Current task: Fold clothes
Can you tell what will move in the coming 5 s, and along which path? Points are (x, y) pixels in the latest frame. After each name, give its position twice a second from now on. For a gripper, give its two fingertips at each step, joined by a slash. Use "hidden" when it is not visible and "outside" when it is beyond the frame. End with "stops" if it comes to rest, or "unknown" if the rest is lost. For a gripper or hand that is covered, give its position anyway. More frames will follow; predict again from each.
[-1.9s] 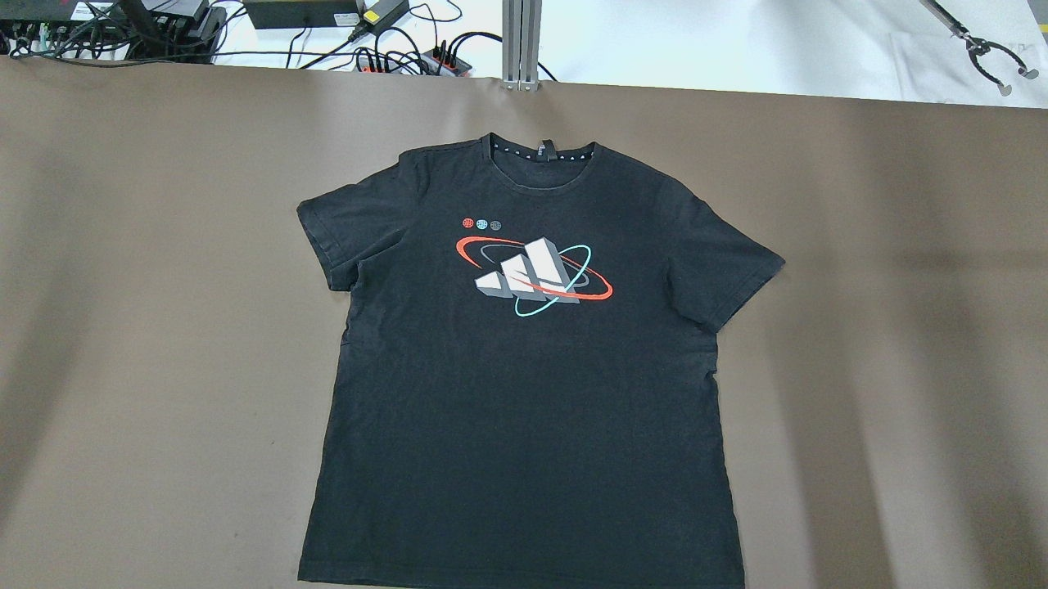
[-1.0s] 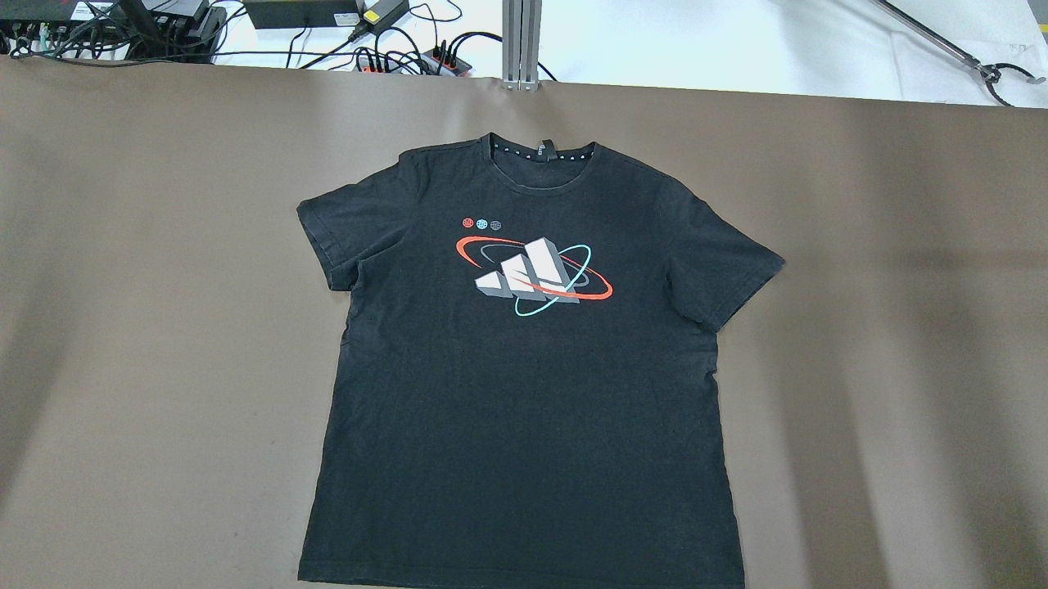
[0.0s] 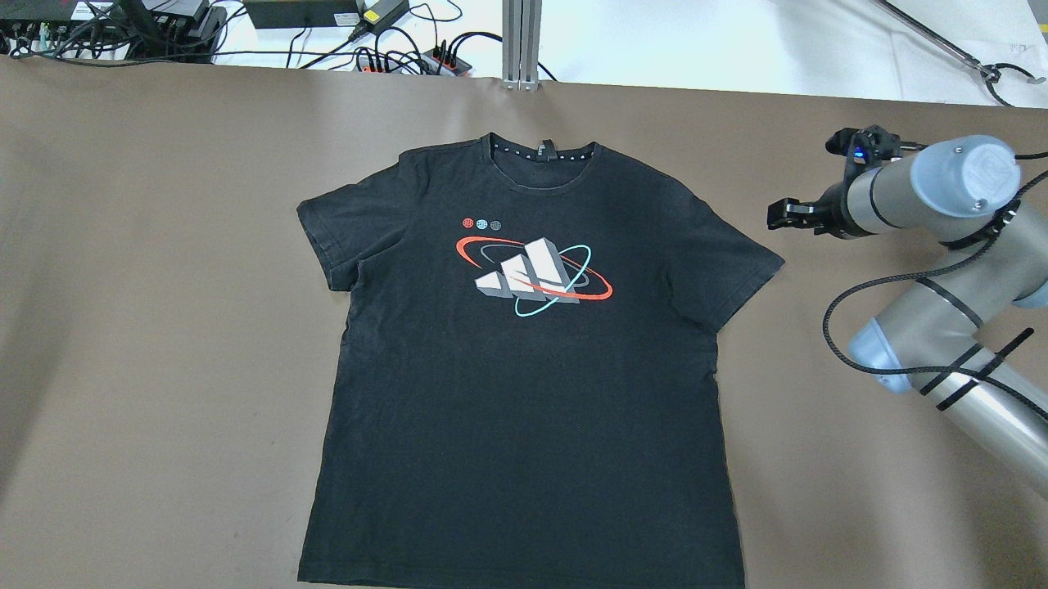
robot's left gripper: outside outside outside outside outside outside outside outside outside outside/(54, 166) (170, 176)/(218, 189)
robot's right gripper: (771, 221)/(814, 226) (753, 236)/(791, 241) (766, 255)/(798, 257) (769, 258)/(772, 258) (713, 228)/(713, 228) (657, 241)/(658, 241) (633, 241)/(634, 241) (620, 247)/(621, 247) (616, 238)/(618, 239) (597, 227)/(637, 233) (601, 232)/(653, 240)

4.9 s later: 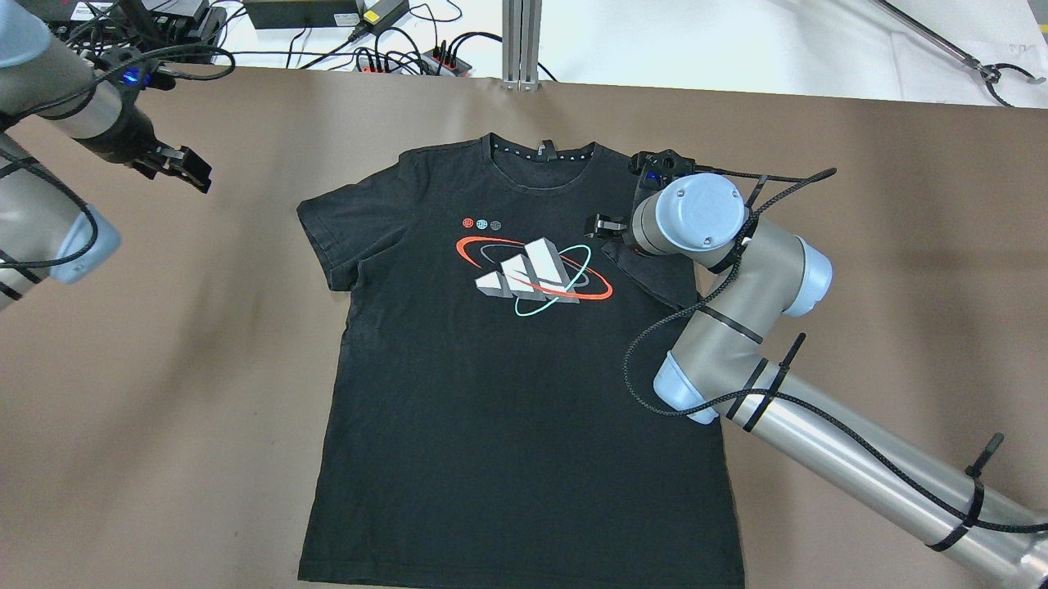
robot's left gripper: (155, 174)/(205, 187) (244, 187)/(282, 197) (283, 199)/(310, 206) (288, 205)/(307, 210) (298, 214)/(311, 217) (323, 206)/(324, 206) (385, 209)/(386, 209) (434, 205)/(435, 205) (446, 215)/(450, 215) (410, 283)/(457, 274) (375, 397)/(432, 376)
robot's right gripper: (600, 231)/(652, 239) (604, 235)/(656, 242) (605, 237)/(657, 245) (604, 245)/(656, 253) (604, 246)/(656, 253) (600, 244)/(653, 251) (605, 247)/(657, 254) (609, 249)/(661, 256) (609, 251)/(661, 258) (596, 289)/(649, 298) (630, 392)/(686, 411)

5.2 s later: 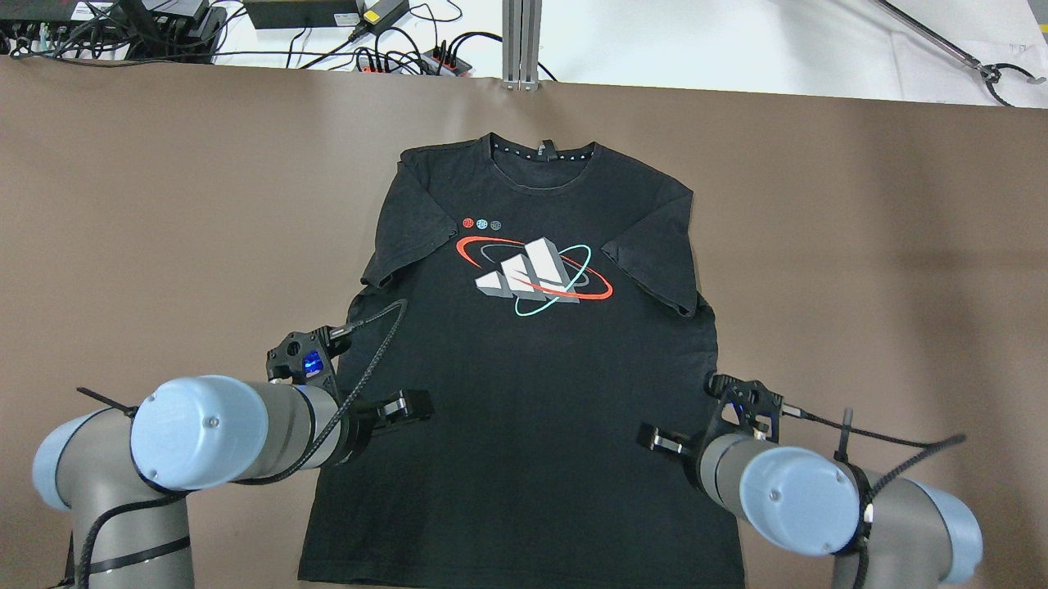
robot's left gripper: (369, 434)/(426, 411) (354, 464)/(411, 440) (343, 468)/(399, 444) (337, 470)/(394, 447) (336, 471)/(393, 448) (297, 510)/(350, 487) (281, 571)/(322, 553) (285, 576)/(316, 563) (304, 582)/(304, 582) outside (305, 526)/(305, 526)
robot's right gripper: (652, 434)/(708, 455) (697, 558)/(748, 583) outside outside outside outside outside outside outside outside (717, 551)/(718, 551)

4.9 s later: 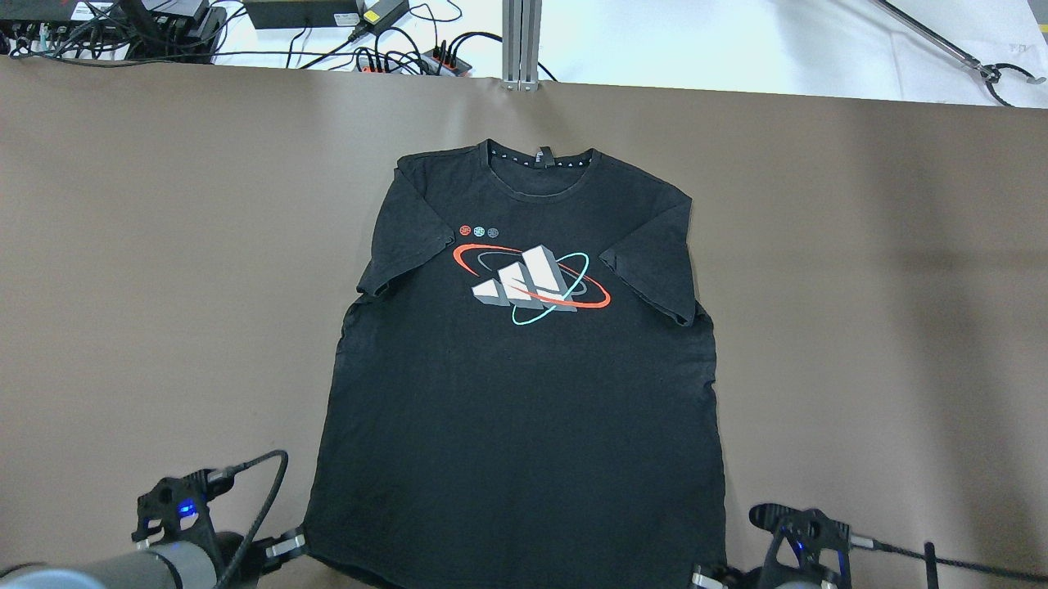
black printed T-shirt: (526, 376) (529, 321) (530, 288) (534, 275) (532, 269) (532, 258) stops
robot's left gripper: (301, 544)/(301, 544) (316, 378)/(316, 378) (304, 276)/(304, 276) (302, 248)/(303, 247) (347, 190)/(347, 190) (354, 176)/(354, 175) (336, 156)/(348, 152) (335, 151)/(356, 144) (339, 151)/(363, 143) stops
robot's right gripper: (722, 570)/(723, 570) (712, 398)/(713, 399) (755, 275)/(756, 275) (756, 233)/(757, 233) (725, 215)/(725, 215) (711, 208)/(711, 208) (715, 193)/(728, 197) (697, 207)/(733, 221) (688, 311)/(726, 324) (692, 336)/(721, 345) (705, 346)/(705, 346)

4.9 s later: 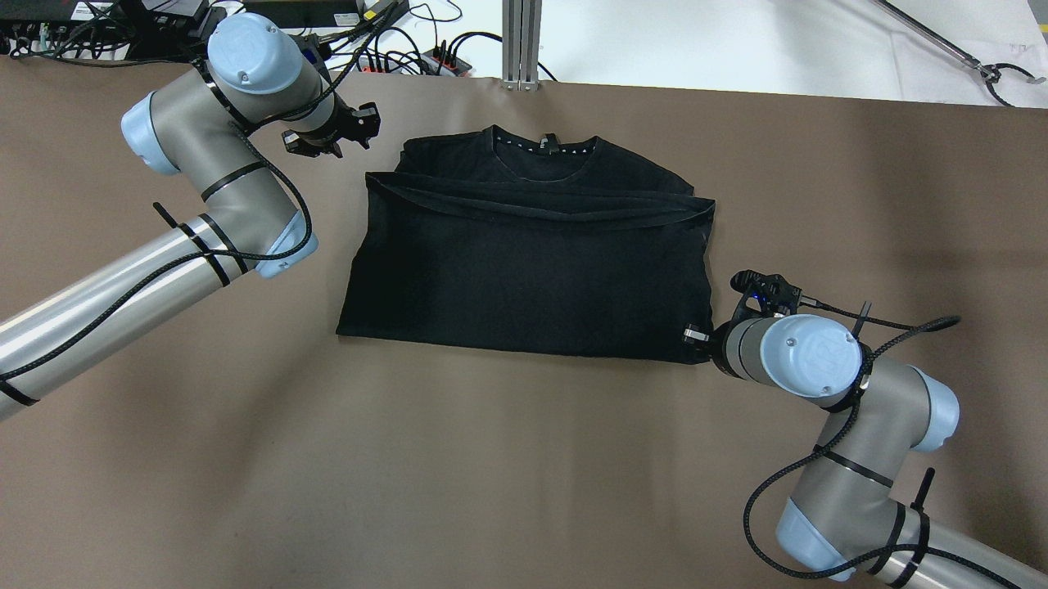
black printed T-shirt: (532, 249) (537, 264) (569, 339) (576, 422) (576, 422) (576, 422) (576, 422) (576, 422) (576, 422) (576, 419) (533, 387)
robot's left gripper: (341, 152)/(366, 144) (346, 154)/(371, 145) (353, 157)/(378, 148) (365, 163)/(390, 153) (380, 241)/(406, 229) (339, 337)/(375, 322) (338, 352)/(375, 338) (347, 357)/(380, 344) (356, 356)/(378, 347) (365, 345)/(366, 344) (335, 289)/(336, 288)
robot's right gripper: (706, 343)/(706, 343) (711, 385)/(711, 385) (697, 510)/(698, 511) outside outside (609, 523)/(670, 552) (611, 508)/(671, 538) (614, 502)/(674, 532) (614, 501)/(674, 531) (616, 493)/(675, 523) (616, 486)/(675, 516)

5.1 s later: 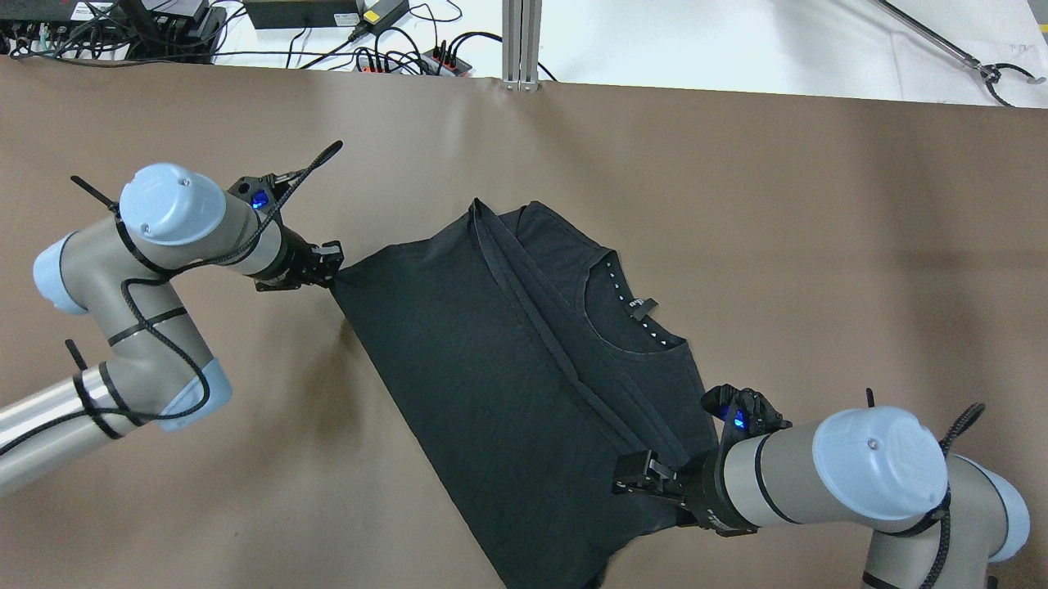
black printed T-shirt: (527, 383) (516, 348) (521, 327) (519, 324) (518, 324) (518, 324) (518, 324) (518, 324) (518, 324) (519, 325) (530, 330)
robot's left gripper: (331, 279)/(332, 278) (403, 169)/(404, 169) (439, 137)/(439, 137) (441, 130)/(447, 127) (398, 140)/(442, 124) (364, 162)/(411, 144) (354, 170)/(401, 153) stops
robot's right gripper: (616, 485)/(675, 515) (618, 474)/(676, 504) (620, 457)/(677, 487) (606, 435)/(662, 462) (569, 429)/(630, 435) (533, 435)/(575, 422) (531, 454)/(550, 445) (535, 459)/(550, 451) (542, 455)/(556, 447) (551, 450)/(553, 450) (617, 461)/(618, 460)

